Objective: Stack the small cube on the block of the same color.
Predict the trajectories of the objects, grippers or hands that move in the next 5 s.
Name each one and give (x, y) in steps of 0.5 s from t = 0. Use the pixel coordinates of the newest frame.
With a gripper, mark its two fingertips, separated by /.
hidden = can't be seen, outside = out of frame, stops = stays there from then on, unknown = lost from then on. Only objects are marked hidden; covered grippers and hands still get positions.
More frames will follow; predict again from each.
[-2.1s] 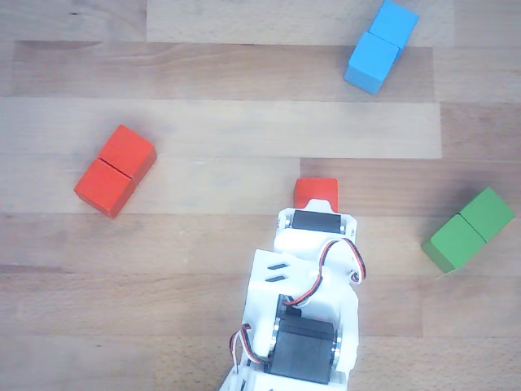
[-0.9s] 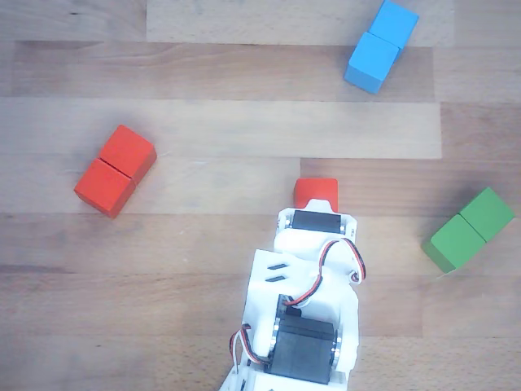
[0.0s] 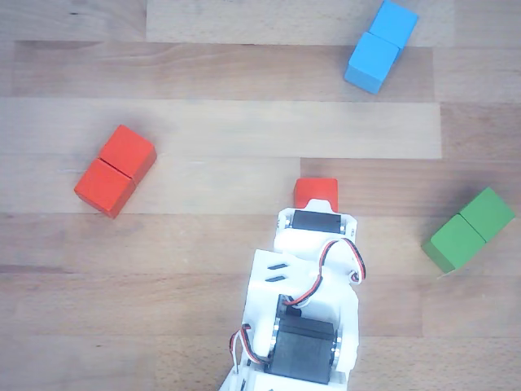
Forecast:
small red cube: (316, 200) (316, 200) hidden hidden hidden hidden hidden hidden hidden hidden (329, 210)
white robot gripper: (313, 238)/(313, 231) (316, 233)/(316, 227) (312, 225)/(312, 218) (302, 214)/(302, 206) (296, 209)/(296, 198) (314, 216)/(317, 180) (318, 224)/(323, 168) (315, 227)/(323, 166) (316, 227)/(323, 167) (321, 226)/(327, 176) (317, 206)/(322, 168)

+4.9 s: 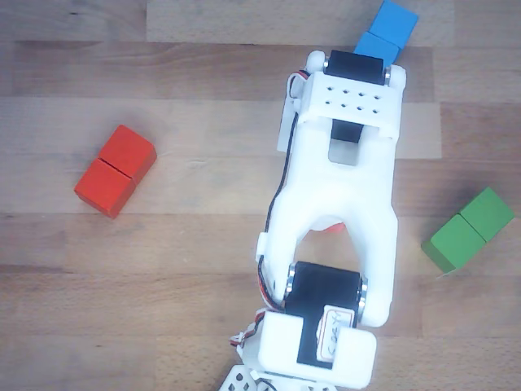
small red cube: (329, 210) hidden hidden hidden hidden hidden hidden hidden hidden (107, 144) (107, 144)
white robot gripper: (326, 225)/(332, 187) (284, 133)/(282, 90) (146, 149)/(127, 112) (106, 166)/(81, 131) (105, 169)/(79, 135) (110, 166)/(85, 132) (117, 161)/(94, 128) (119, 160)/(86, 113) (138, 147)/(109, 92) (264, 111)/(258, 54) (304, 142)/(304, 99)

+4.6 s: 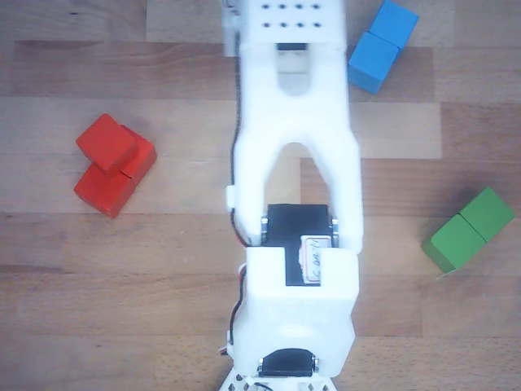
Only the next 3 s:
white robot gripper: (295, 103)/(293, 46) (307, 152)/(307, 112) (319, 200)/(321, 179) (308, 231)/(309, 222) (304, 237)/(304, 230) stops

